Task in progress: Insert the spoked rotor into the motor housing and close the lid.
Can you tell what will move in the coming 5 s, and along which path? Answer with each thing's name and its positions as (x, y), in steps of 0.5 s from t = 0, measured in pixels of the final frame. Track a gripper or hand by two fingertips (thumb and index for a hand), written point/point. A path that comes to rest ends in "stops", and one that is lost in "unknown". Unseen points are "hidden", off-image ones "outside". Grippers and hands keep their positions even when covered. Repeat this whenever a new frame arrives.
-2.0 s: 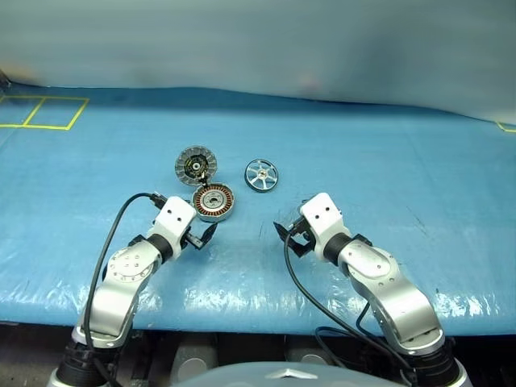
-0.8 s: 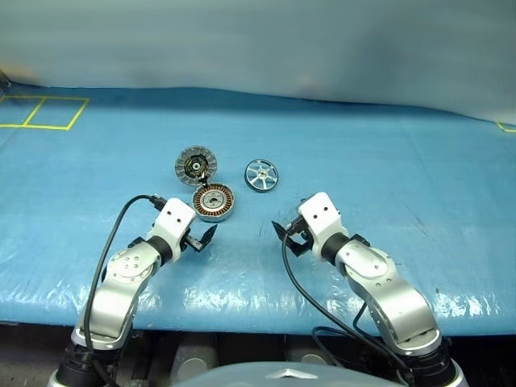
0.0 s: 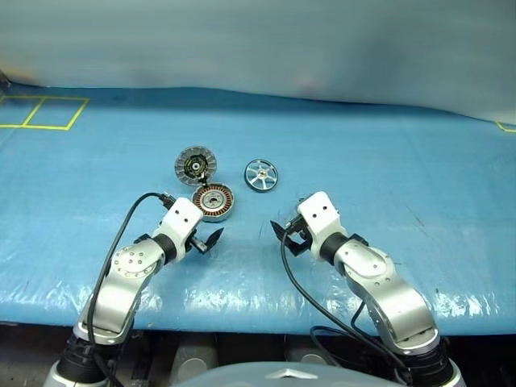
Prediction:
motor housing with copper coils: (213, 202) (211, 202) (209, 203) (206, 204) (207, 204) (216, 210) (232, 224) (245, 222) (239, 223) stops
round finned motor lid: (196, 165) (193, 166) (191, 166) (188, 167) (190, 167) (201, 173) (223, 185) (239, 179) stops
left gripper: (198, 205)/(224, 227) (194, 214)/(223, 235) (186, 229)/(218, 249) (189, 227)/(222, 246) (192, 223)/(225, 242) (191, 221)/(225, 240) (191, 218)/(225, 239) (193, 217)/(227, 236) (195, 217)/(227, 237) (195, 217)/(227, 237) (213, 207)/(243, 234)
right gripper: (270, 220)/(300, 199) (244, 211)/(265, 181) (218, 239)/(226, 199) (206, 233)/(207, 190) (205, 228)/(205, 187) (211, 230)/(214, 193) (227, 246)/(231, 207) (238, 249)/(244, 203) (234, 242)/(246, 202) (235, 212)/(256, 182) (322, 188)/(360, 184)

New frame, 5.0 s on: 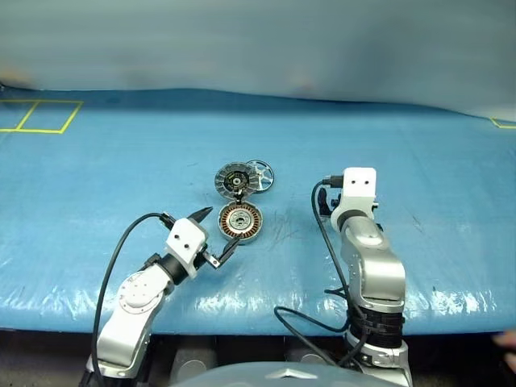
small metal ring washer: (322, 219) hidden hidden (274, 260) (274, 260) (275, 260) (279, 260) (282, 252) (258, 214) (249, 217) (241, 219)
left gripper: (213, 207)/(243, 234) (212, 213)/(240, 239) (212, 213)/(240, 239) (212, 214)/(240, 239) (213, 213)/(241, 239) (214, 217)/(242, 243) (213, 229)/(241, 255) (209, 231)/(239, 253) stops
right gripper: (322, 188)/(360, 184) (318, 206)/(357, 203) (304, 210)/(342, 204) (287, 218)/(322, 208) (277, 247)/(303, 232) (262, 258)/(284, 239) (267, 261)/(282, 245) (274, 252)/(282, 245) (254, 214)/(262, 208) (244, 218)/(252, 211) (235, 223)/(245, 213)
human hand: (506, 357)/(494, 339) (330, 260)/(327, 224) outside outside outside outside outside outside outside outside outside

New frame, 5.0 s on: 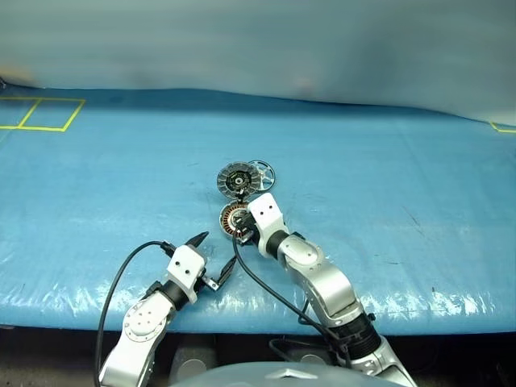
silver spoked rotor: (259, 176) (259, 176) (260, 176) (256, 176) (254, 175) (252, 175) (252, 175) (271, 175) (303, 206) (297, 213) (272, 214)
right gripper: (235, 223)/(245, 213) (235, 227)/(256, 209) (272, 193)/(295, 177) (277, 177)/(288, 164) (264, 181)/(273, 165) (254, 185)/(262, 167) (257, 180)/(261, 172) (274, 179)/(277, 174) (308, 211)/(311, 205) (307, 220)/(310, 214) (283, 220)/(285, 215)

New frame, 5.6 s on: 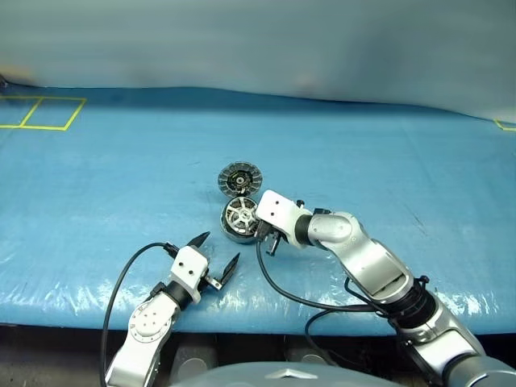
round finned motor lid: (239, 180) (239, 180) (238, 180) (236, 180) (235, 180) (234, 180) (237, 180) (239, 180) (239, 190) (240, 208) (243, 217)
left gripper: (210, 231)/(240, 252) (210, 231)/(239, 252) (210, 231)/(240, 252) (210, 232)/(240, 253) (207, 230)/(237, 251) (201, 217)/(228, 235) (196, 167)/(206, 174) (220, 143)/(223, 145) (252, 173)/(254, 176) (258, 199)/(259, 202) (255, 201)/(256, 204)
right gripper: (254, 221)/(256, 216) (253, 227)/(260, 213) (240, 217)/(244, 212) (226, 211)/(229, 207) (226, 206)/(230, 203) (238, 209)/(241, 206) (255, 235)/(258, 232) (254, 245)/(257, 242) (257, 245)/(260, 243) (262, 242)/(267, 239) (269, 231)/(277, 228)

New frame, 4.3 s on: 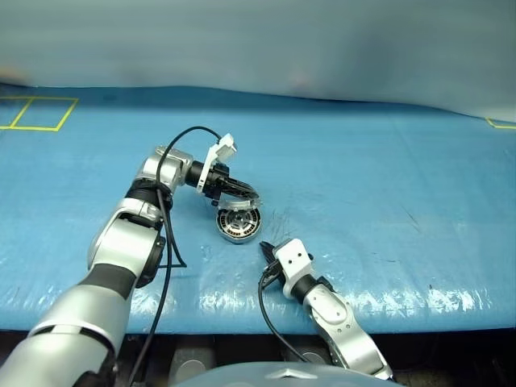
round finned motor lid: (239, 203) (242, 215) (245, 216) (244, 215) (244, 216) (243, 216) stops
left gripper: (257, 193)/(259, 197) (259, 206)/(260, 209) (243, 178)/(244, 180) (228, 219)/(230, 222) (224, 235)/(226, 237) (224, 234)/(226, 236) (223, 233)/(225, 235) (206, 214)/(209, 216) (213, 208)/(216, 211) (218, 204)/(221, 207) (221, 203)/(223, 206)
right gripper: (260, 244)/(263, 241) (266, 239)/(272, 237) (275, 210)/(284, 204) (244, 221)/(261, 193) (230, 226)/(250, 195) (227, 223)/(248, 195) (225, 221)/(246, 196) stops

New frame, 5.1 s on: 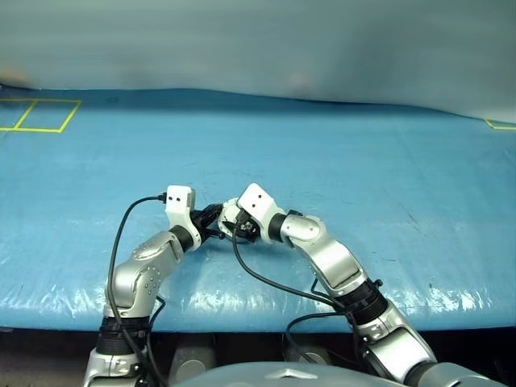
motor housing with copper coils: (239, 221) (239, 221) (239, 221) (239, 221) (242, 221) (244, 221) (244, 221) (244, 221) (240, 222) (238, 223) (243, 206)
round finned motor lid: (239, 217) (239, 217) (239, 217) (239, 217) (242, 217) (244, 217) (244, 217) (244, 217) (239, 216) (237, 218) (243, 200)
left gripper: (221, 204)/(223, 206) (221, 203)/(224, 206) (222, 201)/(225, 204) (223, 202)/(226, 205) (226, 206)/(228, 209) (227, 206)/(229, 209) (229, 206)/(231, 208) (229, 206)/(231, 208) (223, 206)/(226, 209) (222, 206)/(224, 208) (198, 185)/(202, 186)
right gripper: (222, 222)/(244, 198) (222, 221)/(244, 198) (222, 221)/(244, 198) (222, 221)/(244, 198) (223, 222)/(245, 198) (258, 221)/(285, 210) (267, 222)/(274, 225) (254, 217)/(261, 229) (249, 219)/(256, 232) (248, 224)/(254, 235) (253, 206)/(259, 219)

